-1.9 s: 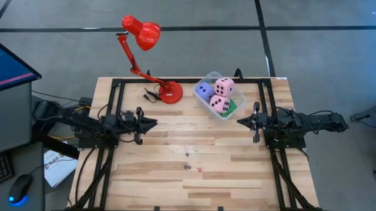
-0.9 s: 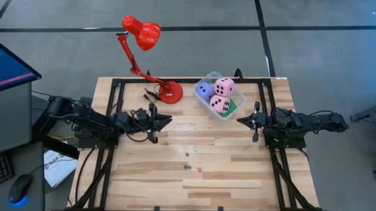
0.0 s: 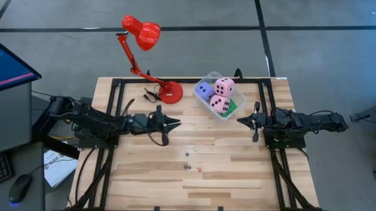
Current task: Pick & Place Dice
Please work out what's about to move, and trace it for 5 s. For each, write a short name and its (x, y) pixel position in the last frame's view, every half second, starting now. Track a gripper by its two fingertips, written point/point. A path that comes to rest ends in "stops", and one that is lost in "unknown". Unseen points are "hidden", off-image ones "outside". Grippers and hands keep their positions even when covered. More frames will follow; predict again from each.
left gripper: (180, 120)/(181, 124) (183, 121)/(183, 124) (182, 120)/(183, 126) (182, 120)/(183, 128) (181, 113)/(184, 127) (186, 119)/(188, 135) (192, 130)/(193, 145) (197, 138)/(197, 153) (197, 141)/(197, 155) (197, 143)/(198, 156) (197, 144)/(198, 156)

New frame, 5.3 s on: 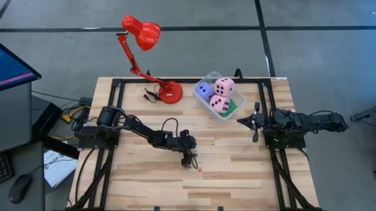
small pale green die: (195, 149) (195, 149) (195, 149) (195, 149) (196, 140) (203, 117) (210, 102) (210, 97) hidden hidden hidden
left gripper: (197, 144)/(197, 155) (196, 146)/(197, 152) (197, 146)/(197, 151) (196, 147)/(196, 151) (196, 137)/(197, 142) (203, 115)/(204, 119) (209, 99)/(211, 103) (210, 97)/(212, 101) (211, 104)/(212, 109) (201, 118)/(202, 121) (191, 131)/(191, 134)

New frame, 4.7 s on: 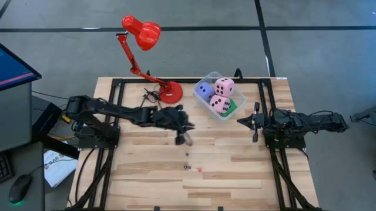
left gripper: (194, 125)/(195, 128) (189, 136)/(189, 138) (183, 147)/(183, 148) (183, 144)/(183, 149) (184, 145)/(183, 155) (186, 147)/(186, 157) (188, 150)/(188, 159) (190, 150)/(189, 158) (190, 151)/(190, 157) (190, 151)/(190, 156) (192, 146)/(192, 150)

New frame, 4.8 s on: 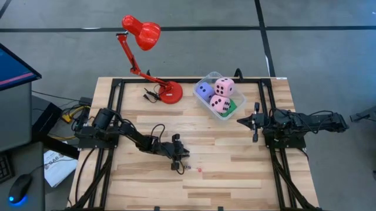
small blue-gray die: (187, 154) (192, 139) (197, 124) (204, 107) (209, 98) hidden hidden hidden hidden hidden hidden
left gripper: (190, 152)/(190, 156) (194, 137)/(195, 141) (199, 122)/(200, 126) (206, 104)/(207, 109) (210, 94)/(212, 99) (209, 91)/(213, 99) (208, 105)/(210, 112) (205, 130)/(204, 134) (196, 146)/(195, 148) (195, 147)/(194, 150) (195, 146)/(193, 156)

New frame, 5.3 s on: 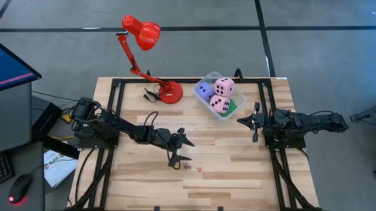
small dark gray die: (186, 167) (186, 167) (186, 167) (186, 167) (186, 167) (186, 166) (187, 159) (188, 152) (190, 145) (193, 115) (204, 101)
left gripper: (195, 146)/(192, 159) (192, 154)/(188, 168) (189, 156)/(186, 171) (187, 162)/(186, 175) (188, 162)/(187, 174) (188, 162)/(187, 169) (189, 156)/(189, 162) (190, 149)/(190, 155) (192, 143)/(192, 148) (194, 112)/(196, 117) (204, 98)/(206, 103)

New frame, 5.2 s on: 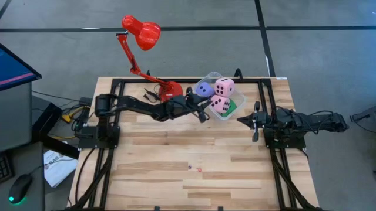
left gripper: (210, 97)/(212, 101) (211, 92)/(213, 98) (212, 96)/(216, 101) (211, 103)/(215, 107) (199, 126)/(202, 129) (188, 148)/(188, 150) (184, 153)/(184, 156) (184, 150)/(183, 159) (185, 152)/(184, 164) (188, 157)/(187, 169) (191, 160)/(190, 172)

